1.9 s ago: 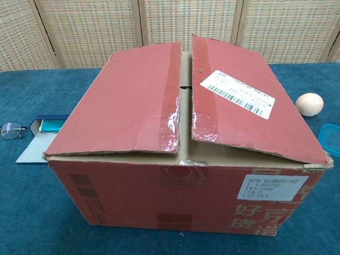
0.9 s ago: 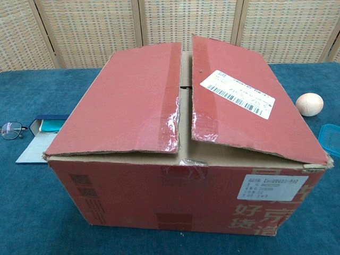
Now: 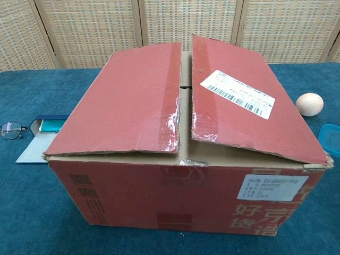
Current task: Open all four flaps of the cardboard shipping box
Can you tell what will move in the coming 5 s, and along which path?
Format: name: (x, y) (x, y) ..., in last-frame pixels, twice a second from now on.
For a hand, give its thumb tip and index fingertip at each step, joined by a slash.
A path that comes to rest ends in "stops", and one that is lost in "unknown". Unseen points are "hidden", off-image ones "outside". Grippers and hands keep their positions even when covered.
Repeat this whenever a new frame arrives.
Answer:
right robot hand: outside (286, 43)/(244, 43) (236, 43)/(205, 53) (215, 53)/(188, 62) (207, 60)/(186, 71) (211, 53)/(196, 67) (225, 22)/(214, 39) (248, 2)/(235, 10) outside outside outside

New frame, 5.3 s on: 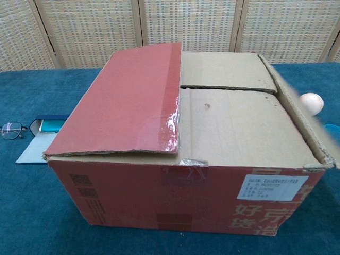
left robot hand: outside outside (0, 40)/(44, 19) (58, 48)/(104, 35) (136, 68)/(170, 61) (183, 87)/(195, 85) (186, 89)/(187, 87) (168, 60)/(168, 63) (137, 18)/(140, 28) (70, 0)/(83, 1) (31, 10)/(52, 5)

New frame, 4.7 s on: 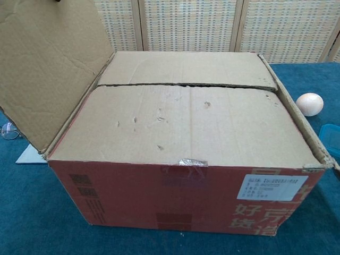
left robot hand: (42, 0)/(57, 1) (24, 16)/(49, 8) (53, 48)/(90, 8) (98, 76)/(135, 19) (114, 90)/(145, 35) (118, 85)/(147, 29) (113, 47)/(138, 5) (109, 26)/(133, 0) (116, 10)/(139, 0) (117, 17)/(141, 0) (124, 16)/(136, 0)

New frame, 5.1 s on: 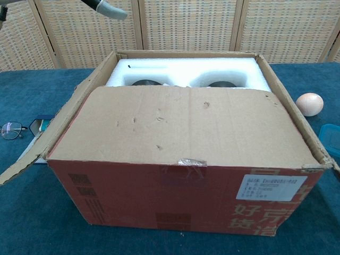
left robot hand: (125, 16)/(135, 0) (109, 23)/(112, 41) (113, 52)/(116, 65) (126, 79)/(126, 83) (123, 72)/(125, 77) (104, 33)/(112, 54) (80, 0)/(95, 20) outside (5, 88)/(13, 77) (19, 77)/(26, 64) (30, 65)/(31, 50)

